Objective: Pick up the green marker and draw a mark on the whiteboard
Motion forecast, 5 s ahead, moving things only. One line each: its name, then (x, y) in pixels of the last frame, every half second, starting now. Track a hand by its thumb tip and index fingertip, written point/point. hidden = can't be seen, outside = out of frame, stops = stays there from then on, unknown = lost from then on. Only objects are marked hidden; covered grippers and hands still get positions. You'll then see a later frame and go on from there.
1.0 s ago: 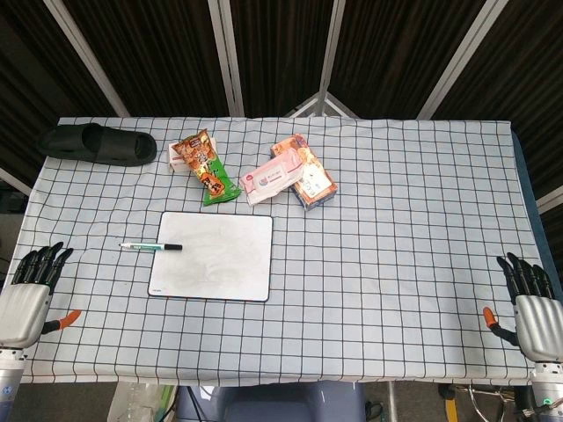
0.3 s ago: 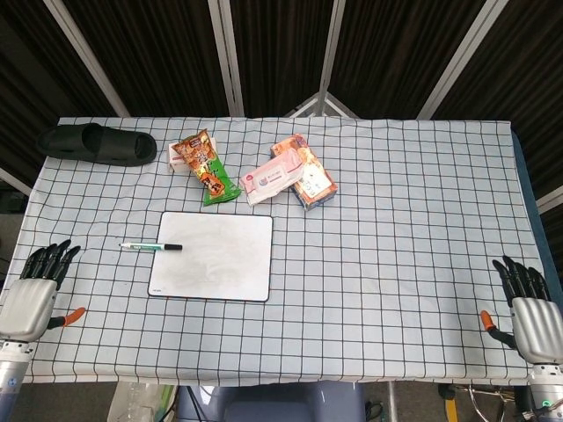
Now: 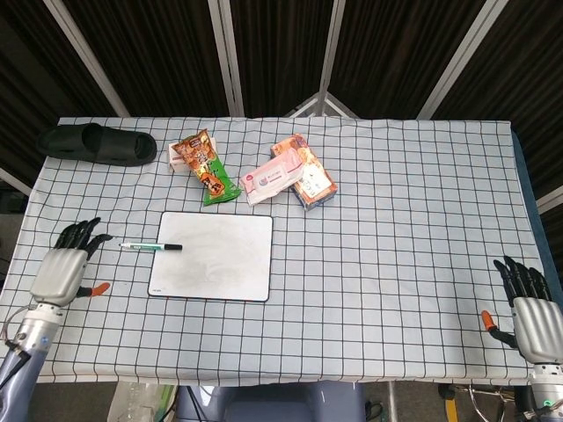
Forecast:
green marker with black cap: (151, 246) (151, 246) (151, 246) (152, 245) (158, 242) (188, 229) (223, 234) (237, 243) (235, 244) (224, 238) (214, 228)
left robot hand: (108, 284)/(113, 237) (135, 255)/(138, 235) (147, 253)/(151, 237) (155, 250)/(157, 241) (161, 246)/(162, 238) (192, 232)/(192, 224) (224, 237)/(223, 228) (239, 246)/(238, 238) (238, 249)/(236, 240) (226, 243)/(225, 234) (216, 231)/(215, 223)

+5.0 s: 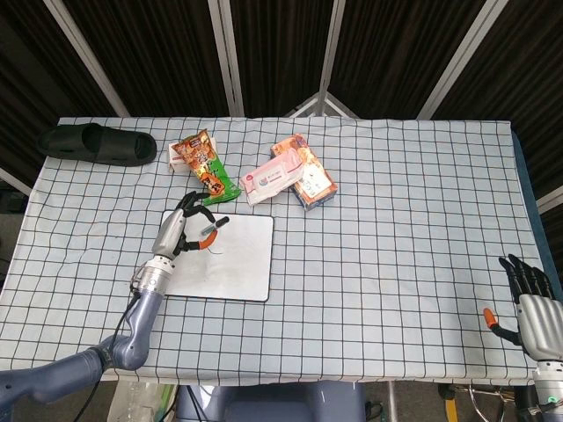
green marker with black cap: (214, 227) (223, 238) (225, 241) (225, 242) (226, 244) (225, 245) (222, 248) (214, 245) (177, 251) (150, 258) (153, 262)
left robot hand: (216, 230)/(215, 222) (226, 242)/(224, 233) (228, 246)/(227, 237) (228, 247)/(226, 238) (229, 247)/(227, 239) (228, 248)/(227, 240) (225, 252)/(223, 243) (216, 249)/(214, 241) (180, 255)/(180, 248) (158, 262)/(157, 254) (138, 274)/(137, 248)

